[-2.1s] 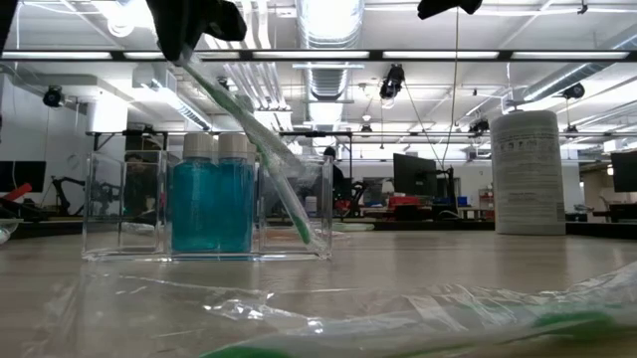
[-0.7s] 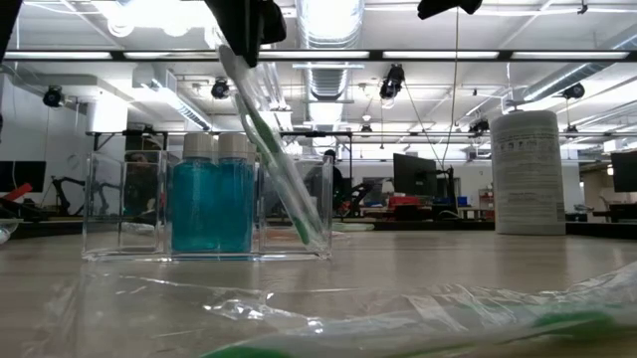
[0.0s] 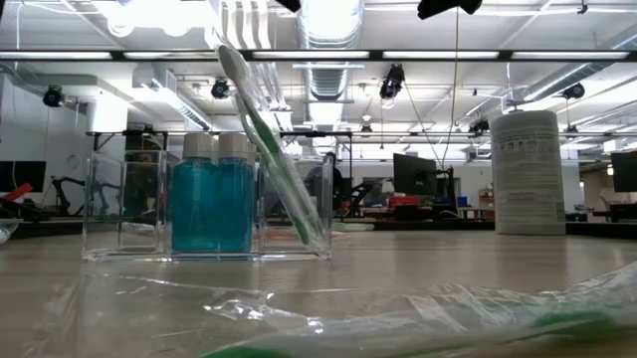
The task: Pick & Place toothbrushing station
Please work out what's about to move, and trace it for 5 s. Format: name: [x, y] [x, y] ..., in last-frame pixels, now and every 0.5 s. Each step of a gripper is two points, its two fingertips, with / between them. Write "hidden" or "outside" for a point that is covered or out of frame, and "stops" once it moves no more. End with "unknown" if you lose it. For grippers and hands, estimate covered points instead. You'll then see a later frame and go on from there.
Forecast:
robot's left gripper: [290, 13]/[287, 2] outside [225, 19]/[233, 10] [190, 37]/[201, 31] [173, 60]/[189, 55] [154, 101]/[172, 100] [134, 114]/[151, 116] [130, 133]/[148, 135] [125, 161]/[143, 161] [117, 195]/[135, 193] [121, 203]/[138, 200]

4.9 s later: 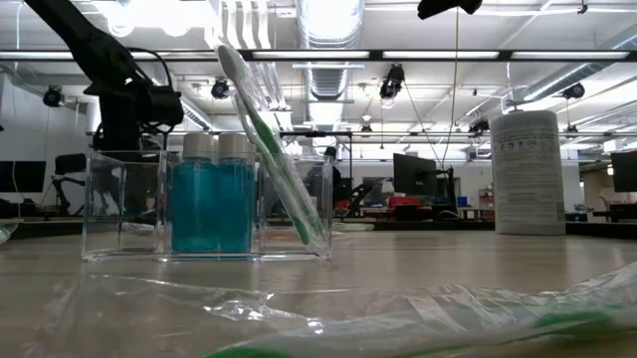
wrapped green toothbrush: [139, 229] [139, 229] [139, 229] [139, 229] [139, 229] [139, 229] [139, 226] [153, 207] [179, 169] [209, 106] [217, 47]
robot's left gripper: [118, 202]/[136, 200] [122, 210]/[139, 207] [118, 210]/[135, 208] [120, 215]/[138, 212] [121, 224]/[138, 222] [125, 224]/[128, 224] [135, 221]/[137, 221] [153, 200]/[155, 200] [186, 154]/[187, 153] [217, 93]/[218, 92] [229, 30]/[228, 27]

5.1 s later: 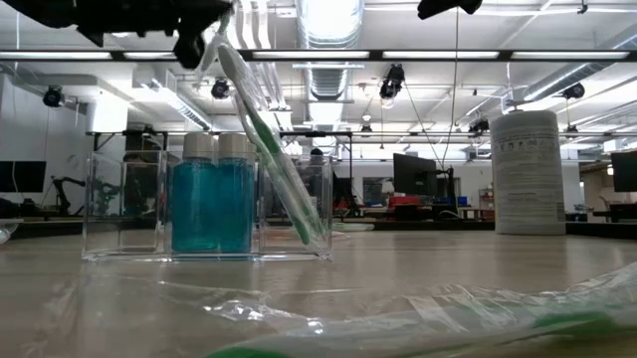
wrapped green toothbrush: [271, 144] [271, 144] [271, 144] [271, 144] [271, 144] [270, 144] [268, 142] [260, 136] [256, 132] stops
wrapped green toothbrush: [218, 35] [260, 20] [287, 33] [297, 45] [307, 77] [312, 90] [318, 78] [321, 84] [321, 89] [321, 92] [320, 96]
robot's left gripper: [231, 12]/[231, 8] outside outside [307, 1]/outside [319, 46]/[317, 42] [325, 56]/[323, 52] [331, 29]/[328, 25] [334, 60]/[332, 56] [337, 66]/[335, 62] [335, 49]/[333, 45] [339, 71]/[338, 67]

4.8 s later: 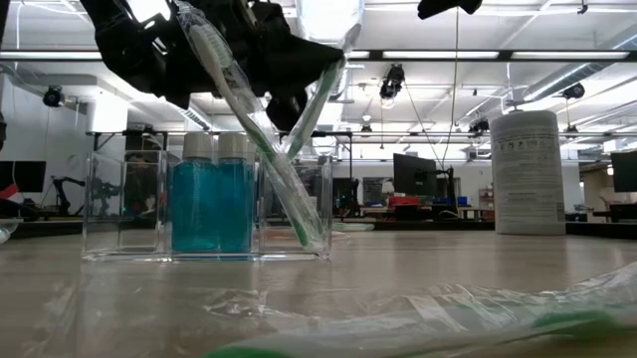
blue mouthwash bottle: [196, 196] [197, 196] [198, 196] [203, 196] [213, 197] [215, 198] [218, 199] [218, 199] [217, 199] stops
wrapped green toothbrush: [256, 132] [261, 129] [265, 127] [271, 131] [278, 138] [276, 144] [274, 150] stops
wrapped green toothbrush: [271, 168] [270, 166] [270, 165] [268, 164] [263, 163] [257, 162] [250, 161] stops
wrapped green toothbrush: [321, 95] [319, 98] [316, 100] [314, 112] [306, 131] [287, 135] [269, 140] [262, 150] [263, 165] [262, 171] [262, 171]
robot's left gripper: [339, 62]/[338, 57] [332, 61]/[330, 57] [328, 73]/[326, 70] [330, 82]/[328, 79] [319, 109]/[319, 106] [289, 113]/[288, 110] [263, 119]/[263, 116] [265, 113]/[264, 110] [265, 140]/[265, 137] [264, 154]/[264, 151] [264, 156]/[263, 140]

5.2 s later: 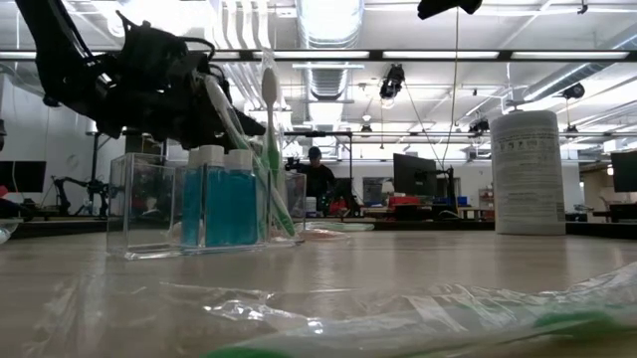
robot's left gripper: [264, 151]/[263, 132] [261, 125]/[259, 106] [256, 124]/[255, 104] [229, 108]/[230, 88] [154, 124]/[172, 108] [53, 131]/[89, 129] outside/[31, 179] outside/[16, 225] outside/[23, 239] outside/[23, 238] [17, 238]/[27, 237]

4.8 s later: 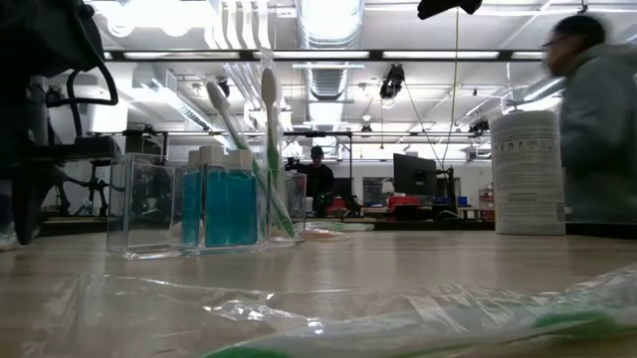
wrapped green toothbrush: [4, 240] [26, 225] [86, 171] [149, 120] [181, 96] [205, 79] [230, 62] [238, 83] [251, 106] [261, 131] [265, 152]
robot's left gripper: [8, 240]/[17, 239] [63, 219]/[70, 218] [138, 143]/[142, 141] [189, 63]/[192, 60] [212, 25]/[214, 22] [227, 13]/[228, 10] [231, 9]/[230, 4] [231, 30]/[229, 25] [252, 55]/[251, 50] [264, 93]/[263, 89] [265, 116]/[264, 110]

